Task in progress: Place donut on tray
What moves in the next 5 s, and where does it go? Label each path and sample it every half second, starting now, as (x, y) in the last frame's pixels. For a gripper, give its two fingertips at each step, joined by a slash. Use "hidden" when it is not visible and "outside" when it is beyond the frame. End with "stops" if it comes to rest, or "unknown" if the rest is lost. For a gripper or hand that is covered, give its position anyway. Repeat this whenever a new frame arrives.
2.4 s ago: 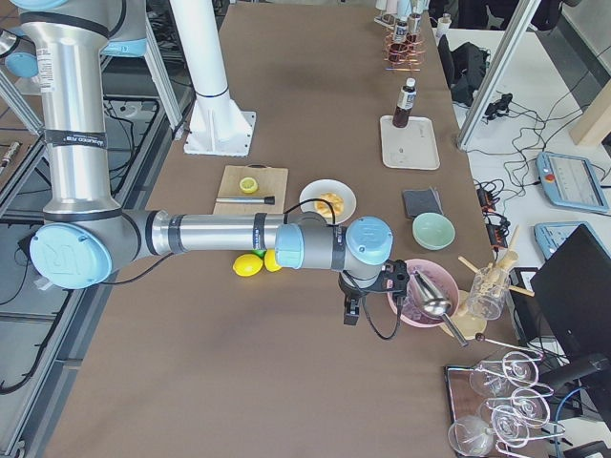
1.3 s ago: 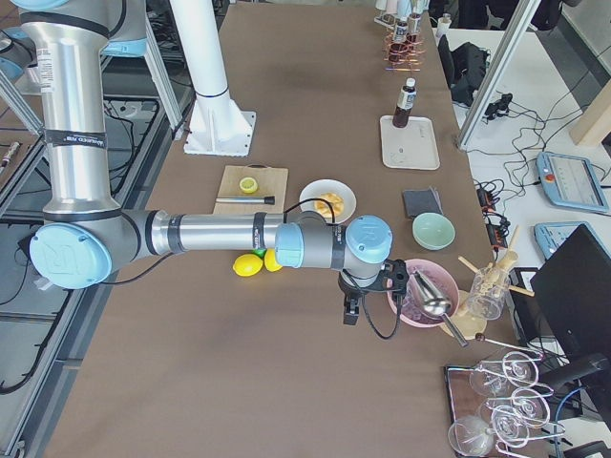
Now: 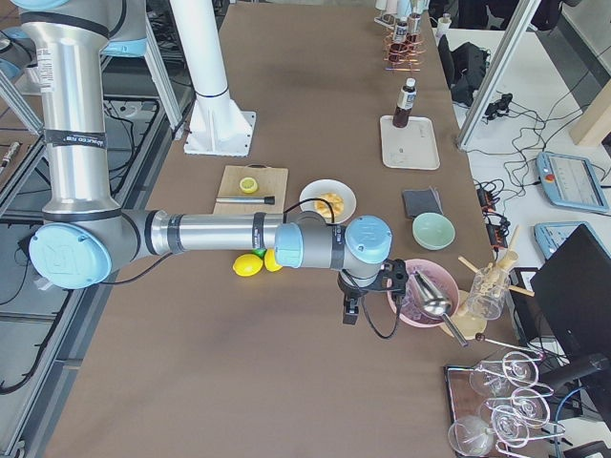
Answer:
robot gripper: (349, 323)/(351, 315) (349, 323)/(351, 315) (350, 322)/(351, 314) (350, 321)/(351, 314) (350, 321)/(351, 312) (354, 304)/(355, 295) (357, 280)/(358, 271) (350, 252)/(352, 245) (341, 237)/(343, 230) (331, 234)/(333, 227) (324, 233)/(325, 225)

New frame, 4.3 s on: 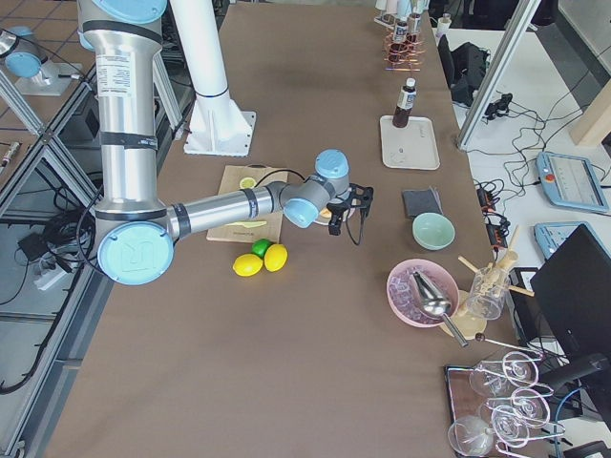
white plate: (327, 201) (327, 201) (327, 202) (327, 202) (329, 201) (337, 195) (347, 186) (363, 173) (388, 159) (413, 146) (413, 143)
golden donut: (328, 204) (328, 204) (328, 204) (328, 204) (330, 203) (338, 198) (347, 190) (362, 177) (387, 164) (412, 151) (412, 147)
robot gripper: (334, 235)/(336, 228) (326, 233)/(328, 226) (323, 232)/(325, 225) (322, 231)/(324, 225) (322, 229)/(324, 223) (325, 223)/(327, 218) (332, 216)/(334, 212) (346, 203)/(347, 199) (367, 181)/(367, 176) (388, 158)/(387, 153) (387, 152)/(387, 147)

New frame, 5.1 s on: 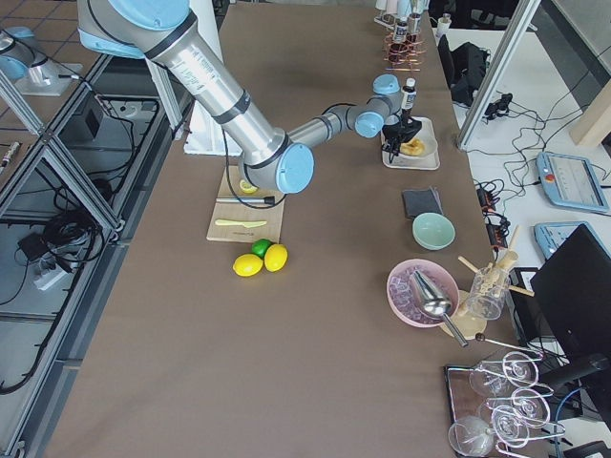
robot gripper: (387, 151)/(387, 147) (386, 151)/(386, 147) (386, 151)/(385, 147) (390, 149)/(388, 143) (393, 146)/(391, 139) (389, 151)/(386, 145) (376, 167)/(370, 161) (366, 200)/(364, 194) (361, 245)/(366, 241) (355, 286)/(364, 281) (351, 319)/(354, 311)

